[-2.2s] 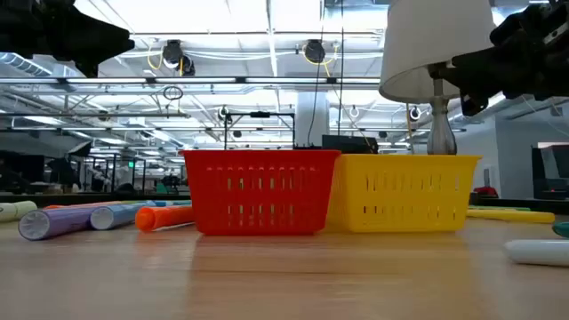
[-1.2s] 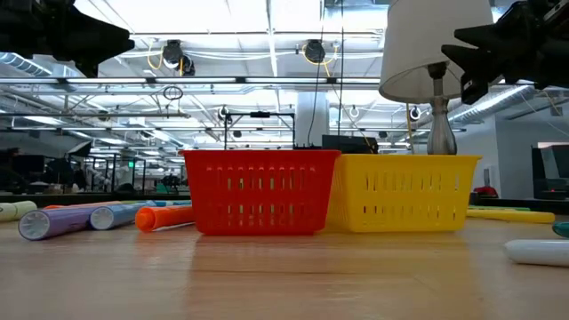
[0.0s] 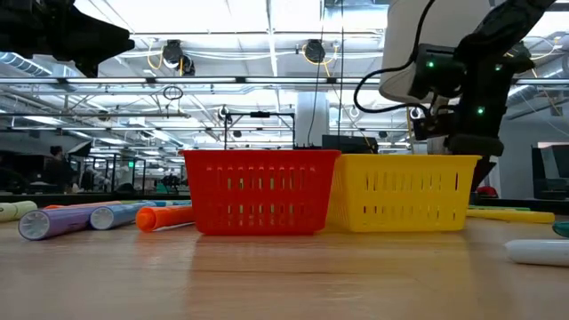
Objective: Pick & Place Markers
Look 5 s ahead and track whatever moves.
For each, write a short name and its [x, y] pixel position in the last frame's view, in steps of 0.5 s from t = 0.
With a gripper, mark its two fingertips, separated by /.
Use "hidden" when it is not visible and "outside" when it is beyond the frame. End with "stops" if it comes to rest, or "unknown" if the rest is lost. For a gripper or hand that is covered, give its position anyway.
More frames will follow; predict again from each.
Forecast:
yellow marker: hidden hidden hidden hidden [402, 133] [350, 101] [324, 130] [337, 145] [347, 160] hidden hidden
robot's right gripper: [454, 181]/[453, 178] [460, 195]/[459, 191] [462, 196]/[462, 196] [441, 174]/[441, 174] [400, 116]/[400, 116] [351, 77]/[351, 77] [327, 121]/[327, 121] [344, 132]/[344, 132] [351, 143]/[351, 143] [342, 138]/[346, 139] [370, 106]/[373, 108]

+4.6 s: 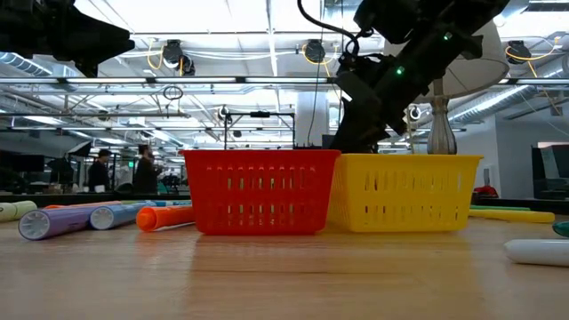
green marker: [485, 209] [485, 209] [485, 209] [485, 208] [485, 208] [485, 208] [482, 204] [471, 188] [448, 159] [390, 103] [358, 125]
robot's right gripper: [342, 138]/[347, 139] [391, 105]/[394, 107] [441, 160]/[445, 159] [451, 185]/[454, 184] [455, 193]/[457, 192] [456, 193]/[456, 193] [452, 188]/[452, 188] [439, 164]/[439, 164] [414, 138]/[414, 139] [368, 71]/[368, 73] [319, 81]/[320, 82]

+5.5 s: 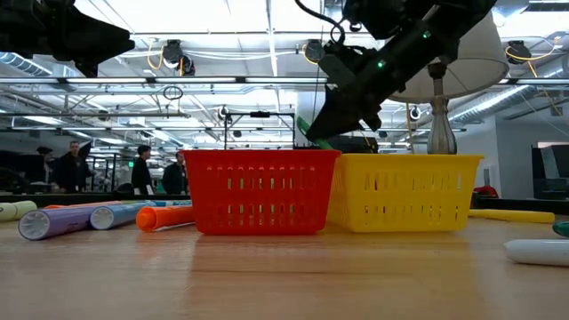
green marker: [326, 148] [335, 159] [336, 158] hidden hidden hidden hidden hidden hidden hidden hidden
robot's right gripper: [321, 125]/[321, 126] [329, 136]/[331, 136] [328, 136]/[331, 137] [325, 129]/[330, 132] [390, 80]/[392, 84] [474, 149]/[475, 149] [487, 186]/[489, 184] [490, 197]/[490, 195] [492, 197]/[492, 196] [492, 197]/[492, 197] [487, 195]/[487, 194]

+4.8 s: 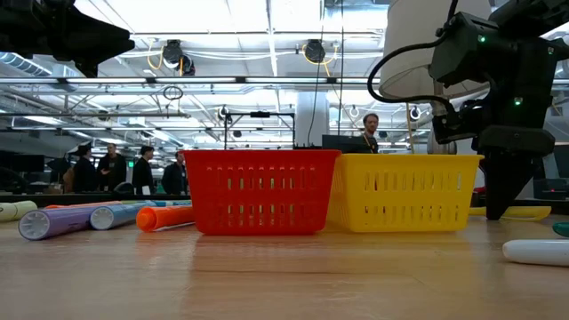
yellow marker with clip: [498, 212] [491, 208] [483, 185] [431, 140] [383, 118] [345, 103] [331, 109] [333, 125] [337, 133] [339, 143] hidden
robot's right gripper: [488, 197]/[488, 196] [480, 190]/[480, 190] [476, 169]/[476, 169] [438, 129]/[438, 131] [388, 100]/[388, 102] [346, 90]/[346, 92] [339, 107]/[340, 107] [342, 115]/[343, 116] [350, 124]/[351, 124] [350, 135]/[351, 135] [350, 157]/[352, 157]

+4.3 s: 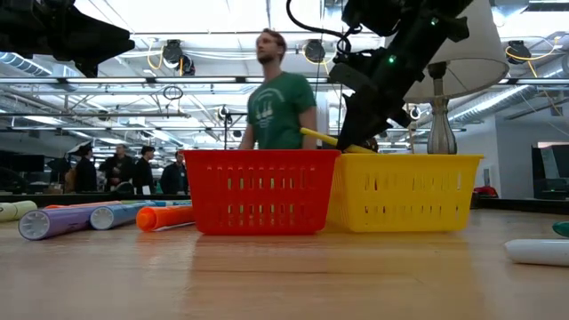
robot's right gripper: [350, 135]/[351, 135] [351, 143]/[352, 143] [347, 156]/[348, 157] [354, 160]/[355, 160] [354, 160]/[356, 160] [348, 153]/[353, 155] [412, 49]/[406, 58] outside outside outside outside

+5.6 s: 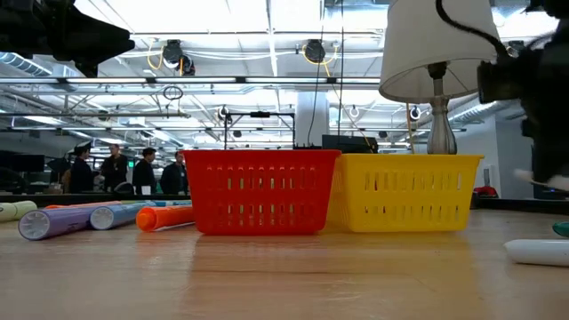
white marker with red cap: [558, 183] [502, 163] [450, 132] [417, 95] [397, 83] [379, 93] [365, 116] [363, 124] hidden hidden hidden
robot's right gripper: [539, 161]/[539, 161] [469, 130]/[469, 131] [432, 109]/[431, 109] [403, 59]/[402, 60] [396, 47]/[395, 47] [372, 63]/[372, 64] [360, 93]/[360, 93] [359, 94]/[358, 94] [360, 93]/[358, 95] [360, 91]/[357, 94] [431, 20]/[407, 40]

